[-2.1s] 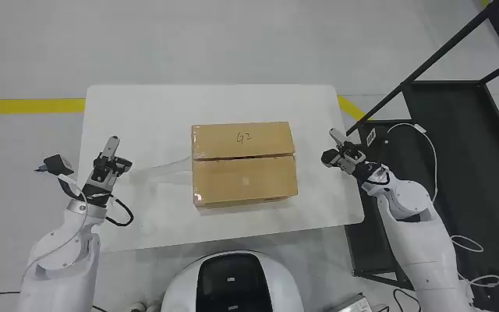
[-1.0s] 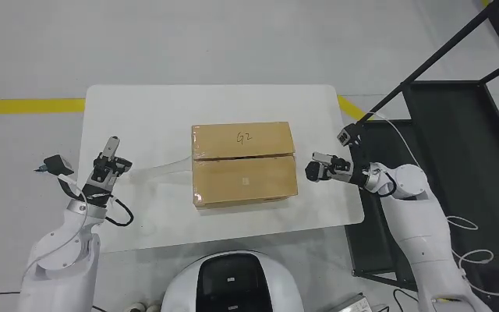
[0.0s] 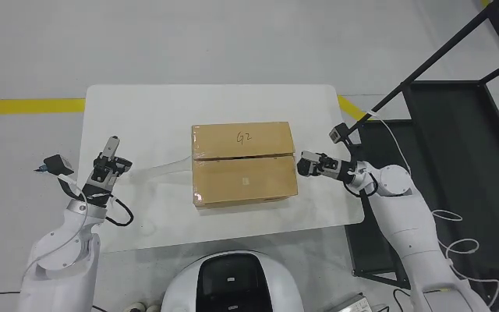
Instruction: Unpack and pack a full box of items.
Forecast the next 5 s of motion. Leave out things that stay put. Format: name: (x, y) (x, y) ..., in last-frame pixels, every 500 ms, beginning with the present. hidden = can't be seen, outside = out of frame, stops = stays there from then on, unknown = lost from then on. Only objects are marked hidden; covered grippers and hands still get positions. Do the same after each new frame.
robot's left gripper: (117, 150) (117, 150) (117, 150) (117, 150) (117, 150) (117, 150) (117, 150) (160, 153) (200, 170) (200, 171) (205, 171)
robot's right gripper: (303, 160) (292, 162) (308, 159) (305, 196) (290, 230) (280, 214) (305, 202) (323, 181) stops

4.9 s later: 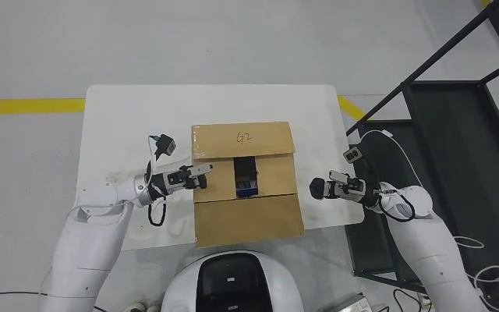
robot's left gripper: (206, 172) (200, 158) (202, 122) (203, 88) (202, 95) (195, 108) (168, 92) (161, 170) (159, 175) (161, 174) (123, 150)
robot's right gripper: (323, 181) (323, 181) (323, 181) (323, 181) (323, 181) (323, 181) (293, 175) (249, 182) (248, 181) (233, 183) (205, 190)

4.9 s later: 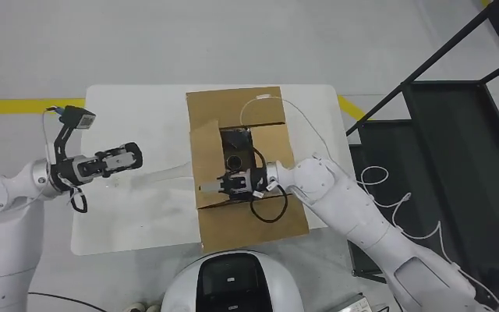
robot's left gripper: (135, 156) (113, 156) (142, 159) (136, 146) (187, 160) (167, 167) (180, 166) (198, 149) (245, 141) (245, 135) (253, 139)
robot's right gripper: (213, 184) (165, 217) (174, 218) (238, 195) (271, 181) (270, 185) (266, 187) (270, 182) (285, 179) (285, 179) (291, 178)

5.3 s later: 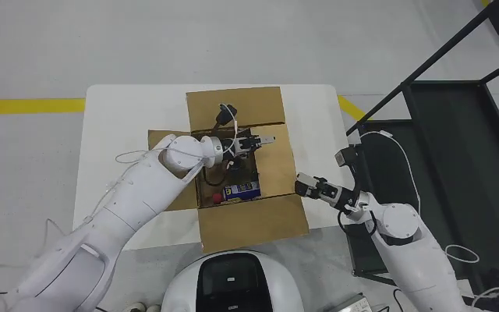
brown cardboard box: (244, 167) (245, 166) (245, 165) (245, 164) (245, 163) (238, 162) (230, 160) (226, 159) stops
hollow metal cylinder: (234, 165) (236, 163) (236, 163) (236, 162) (235, 161) (229, 160) (223, 159) stops
blue spray can with red cap: (242, 192) (243, 190) (244, 189) (245, 188) (246, 187) (238, 186) (229, 185) (225, 185) stops
dark metal ring: (259, 176) (260, 175) (260, 174) (260, 172) (260, 171) (253, 171) (245, 171) (241, 171) stops
robot's left gripper: (259, 144) (270, 131) (290, 131) (290, 138) (261, 143) (239, 142) (193, 122) (163, 135) (124, 144) (100, 130) (100, 130)
robot's right gripper: (300, 181) (292, 194) (276, 210) (304, 178) (331, 157) (307, 168) (282, 178) (279, 158) (242, 162) (235, 154) (236, 154)

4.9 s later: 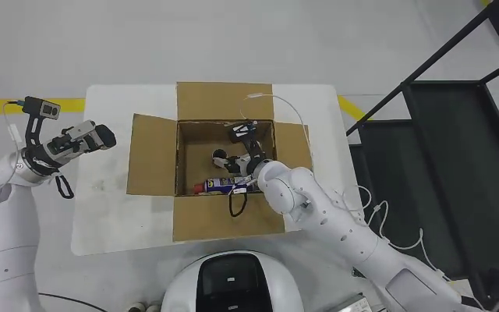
hollow metal cylinder: (220, 158) (220, 158) (220, 158) (220, 158) (225, 157) (234, 156) (243, 154) (281, 144) (320, 133) (329, 138) (325, 141)
robot's right gripper: (235, 154) (223, 158) (216, 158) (216, 157) (228, 149) (245, 148) (245, 148) (286, 124) (326, 128) (332, 137) (326, 137)

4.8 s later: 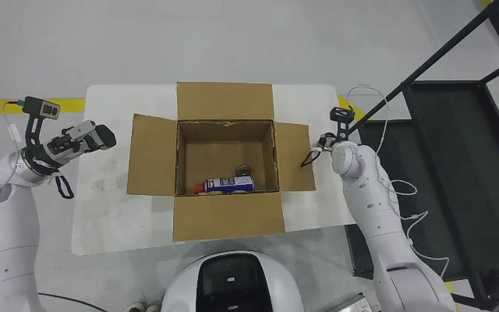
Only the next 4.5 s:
robot's right gripper: (327, 138) (326, 136) (332, 130) (312, 107) (256, 144) (254, 146) (254, 146) (254, 146) (237, 156) (243, 161)

